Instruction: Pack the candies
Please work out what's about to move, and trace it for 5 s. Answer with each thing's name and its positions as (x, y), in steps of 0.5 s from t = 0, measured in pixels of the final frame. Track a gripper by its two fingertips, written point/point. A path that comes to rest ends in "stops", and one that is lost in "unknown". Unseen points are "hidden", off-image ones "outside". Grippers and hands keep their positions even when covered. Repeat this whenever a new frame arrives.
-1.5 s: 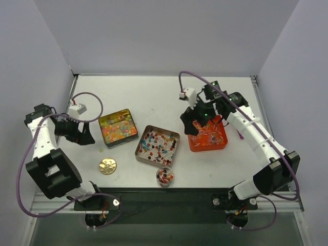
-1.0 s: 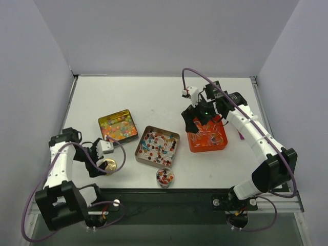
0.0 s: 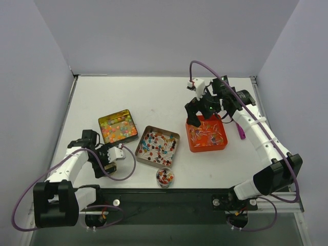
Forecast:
round gold lid: (108, 166) (115, 161) (122, 155) (142, 160) (163, 172) (166, 177) (167, 177) stops
left gripper: (108, 174)/(109, 157) (114, 169)/(116, 152) (120, 164)/(122, 146) (138, 168)/(143, 151) (160, 179)/(166, 164) (163, 183)/(169, 168) (166, 185)/(170, 169) stops
right gripper: (193, 126)/(200, 124) (195, 125)/(201, 123) (196, 125)/(202, 123) (202, 126)/(208, 124) (210, 129)/(216, 128) (214, 131)/(220, 130) (214, 128)/(221, 129) (213, 128)/(220, 129) (214, 123)/(221, 125) (215, 122)/(223, 124) (216, 125)/(223, 127)

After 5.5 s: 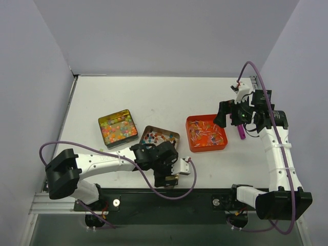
brown tin of lollipops: (157, 146) (157, 146) (157, 146) (157, 146) (157, 146) (157, 146) (159, 147) (162, 148) (164, 148) (166, 145) (167, 136)
left gripper: (167, 186)/(172, 170) (167, 188)/(172, 172) (166, 189)/(172, 172) (166, 189)/(172, 172) (165, 188)/(171, 171) (164, 188)/(170, 171) (161, 187)/(167, 169) (158, 186)/(163, 168) (158, 186)/(162, 168) (157, 179)/(162, 163) (154, 165)/(158, 154)
right gripper: (215, 125)/(223, 127) (215, 125)/(223, 127) (202, 140)/(212, 144) (180, 161)/(190, 165) (178, 163)/(185, 168) (176, 166)/(182, 173) (174, 163)/(179, 168) (175, 153)/(180, 157) (181, 140)/(187, 144) (186, 130)/(193, 133) (191, 128)/(198, 131)

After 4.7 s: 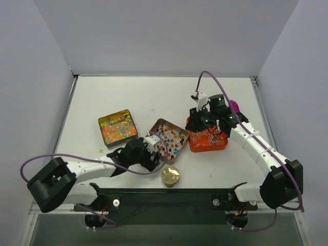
round gold lid: (171, 175) (171, 175) (171, 175) (172, 173) (174, 166) (175, 156) (178, 153) (182, 155) (187, 156) stops
small clear candy jar: (171, 177) (171, 177) (171, 177) (172, 175) (174, 168) (175, 158) (178, 155) (182, 157) (187, 159) stops
brown tin of lollipops: (167, 140) (167, 133) (167, 129) stops
left gripper: (156, 167)/(162, 154) (153, 163)/(155, 154) (155, 172)/(155, 164) (165, 187)/(165, 177) (171, 185)/(168, 170) (174, 182)/(166, 160) (176, 169)/(163, 148) (182, 170)/(168, 150) (187, 171)/(173, 151) (188, 170)/(176, 152) (189, 170)/(176, 152)
right gripper: (187, 129)/(194, 132) (194, 128)/(201, 131) (199, 128)/(206, 130) (201, 127)/(209, 131) (203, 126)/(212, 130) (205, 123)/(213, 127) (206, 118)/(214, 121) (203, 125)/(212, 126) (201, 134)/(209, 138) (198, 143)/(206, 155) (187, 147)/(198, 159)

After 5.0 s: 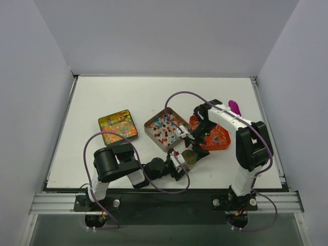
right gripper: (186, 147)/(198, 159) (187, 149)/(200, 163) (194, 152)/(207, 168) (193, 146)/(203, 159) (186, 148)/(197, 160) (186, 151)/(198, 166) (189, 153)/(203, 169) (204, 143)/(211, 155) (195, 148)/(200, 158) (188, 153)/(193, 161) (188, 153)/(193, 162)

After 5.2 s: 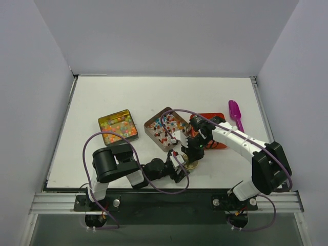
right gripper: (187, 153)/(192, 163) (192, 146)/(199, 151) (192, 144)/(198, 159) (187, 149)/(201, 162) (185, 150)/(200, 162) (185, 151)/(201, 162) (183, 151)/(200, 163) (183, 152)/(200, 165) (184, 152)/(202, 166) (182, 153)/(202, 167) (181, 153)/(200, 167)

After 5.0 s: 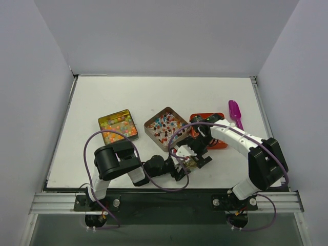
round gold lid: (190, 160) (188, 159) (186, 160) (189, 159) (193, 158) (194, 159) (194, 159) (194, 159) (192, 160) (191, 162) (197, 164)
small clear candy jar: (190, 162) (188, 162) (186, 162) (189, 161) (192, 160) (193, 161) (193, 161) (193, 161) (192, 162) (190, 164) (196, 166)
left gripper: (190, 171)/(178, 152) (189, 170)/(177, 152) (189, 170)/(177, 152) (190, 170)/(178, 152) (192, 170)/(181, 152) (193, 170)/(181, 152) (193, 170)/(181, 152) (193, 170)/(181, 152) (193, 170)/(181, 152) (193, 172)/(181, 153) (196, 174)/(186, 155)
right gripper: (181, 153)/(200, 167) (180, 153)/(197, 165) (178, 154)/(194, 166) (190, 148)/(202, 160) (201, 142)/(210, 155) (192, 147)/(207, 162) (188, 149)/(205, 163) (187, 149)/(203, 163) (186, 151)/(200, 166) (190, 154)/(199, 171) (207, 169)/(215, 184)

